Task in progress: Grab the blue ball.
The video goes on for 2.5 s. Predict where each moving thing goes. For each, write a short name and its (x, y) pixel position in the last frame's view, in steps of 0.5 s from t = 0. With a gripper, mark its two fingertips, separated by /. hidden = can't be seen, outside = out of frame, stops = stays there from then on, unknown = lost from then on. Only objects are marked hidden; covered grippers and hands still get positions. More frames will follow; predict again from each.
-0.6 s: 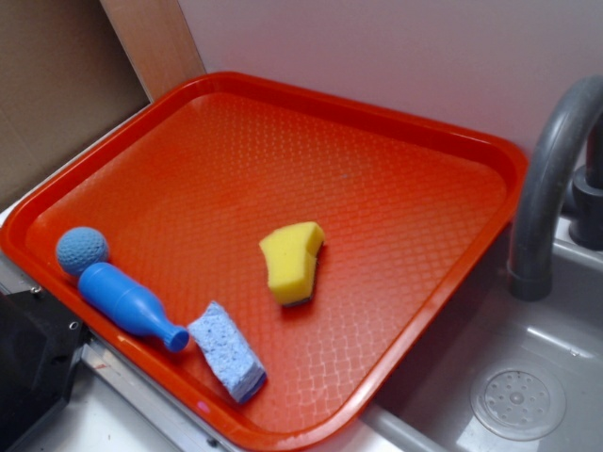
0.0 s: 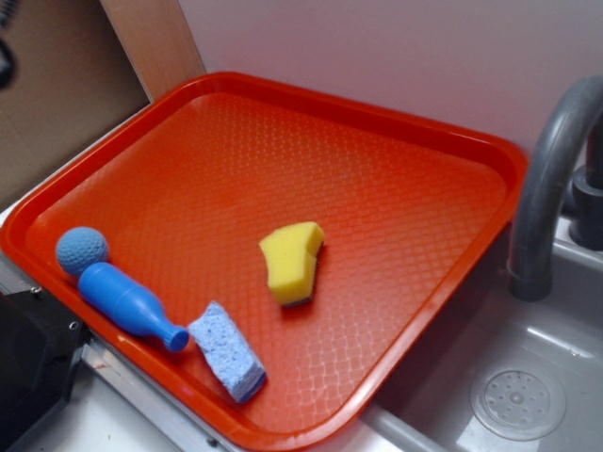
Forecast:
black robot gripper: outside outside (52, 232)/(102, 247) (56, 242)/(103, 257) (61, 242)/(98, 254) (60, 239)/(98, 251)

